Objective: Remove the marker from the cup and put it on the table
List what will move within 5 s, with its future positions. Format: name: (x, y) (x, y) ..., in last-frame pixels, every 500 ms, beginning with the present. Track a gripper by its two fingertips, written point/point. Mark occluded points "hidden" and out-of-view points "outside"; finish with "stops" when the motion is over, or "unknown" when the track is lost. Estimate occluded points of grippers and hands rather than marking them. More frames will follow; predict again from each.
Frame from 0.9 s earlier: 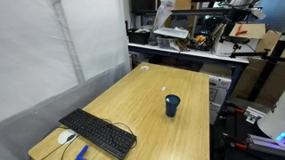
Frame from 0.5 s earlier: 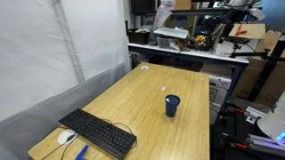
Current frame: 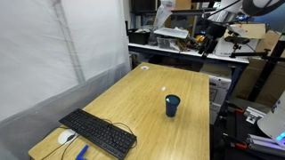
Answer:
gripper: (200, 53)/(202, 59) (188, 64)/(190, 70) (185, 78)/(187, 85) (185, 78)/(187, 85) (182, 84)/(185, 93) (177, 84)/(179, 94) (171, 89)/(172, 95) (171, 94)/(172, 97) (170, 98)/(171, 101) (168, 101)/(168, 105) (167, 102)/(167, 104)

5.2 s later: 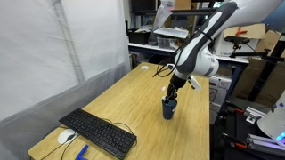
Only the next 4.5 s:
white marker with black cap: (167, 105) (170, 96) (167, 75) (172, 86) (177, 97) (174, 110) (170, 114) (168, 119) (166, 124) (165, 127)
dark blue plastic cup: (169, 108) (170, 107) (175, 96) stops
gripper: (166, 101)/(167, 102) (169, 93)/(170, 95) (167, 71)/(167, 73) (170, 66)/(171, 67) (175, 92)/(176, 93) (171, 106)/(172, 107) (168, 109)/(168, 111) (165, 113)/(166, 115) (163, 114)/(163, 116) (160, 108)/(160, 115)

